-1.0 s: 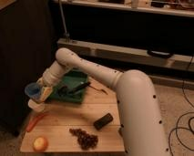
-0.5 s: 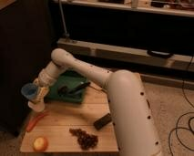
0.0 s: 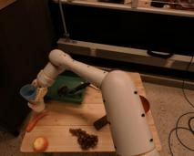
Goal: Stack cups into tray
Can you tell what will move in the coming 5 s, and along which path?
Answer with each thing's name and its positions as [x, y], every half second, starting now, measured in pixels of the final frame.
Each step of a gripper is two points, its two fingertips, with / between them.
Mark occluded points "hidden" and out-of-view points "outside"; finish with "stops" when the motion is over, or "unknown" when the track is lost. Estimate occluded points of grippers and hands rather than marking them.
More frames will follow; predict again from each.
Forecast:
blue cup: [29, 93] [28, 94] [31, 97] [33, 99] [36, 101] [36, 101] [36, 101] [36, 101] [36, 101] [36, 101] [35, 95]
white cup: [37, 103] [37, 103] [37, 103] [37, 103] [37, 103] [37, 103] [37, 103] [37, 103] [37, 103] [37, 103] [37, 98]
robot's right gripper: [32, 97]/[30, 95] [34, 103]/[26, 91] [35, 104]/[26, 90] [36, 104]/[28, 91] [41, 104]/[33, 90] [42, 105]/[35, 91] [42, 104]/[35, 91] [42, 106]/[35, 93] [39, 107]/[33, 96] [35, 104]/[33, 102] [35, 97]/[34, 97]

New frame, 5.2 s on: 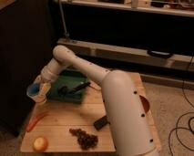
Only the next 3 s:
blue cup: [35, 91] [41, 77] [42, 77] [42, 81] [43, 82] [45, 82] [48, 82]
white cup: [37, 94] [42, 80] [43, 80] [43, 83] [45, 85] [47, 85] [49, 84]
robot's right gripper: [35, 92]/[34, 91] [42, 77]/[41, 76] [42, 77]/[42, 76] [42, 82]/[41, 80] [45, 88]/[42, 78] [47, 90]/[43, 77] [49, 88]/[44, 74]

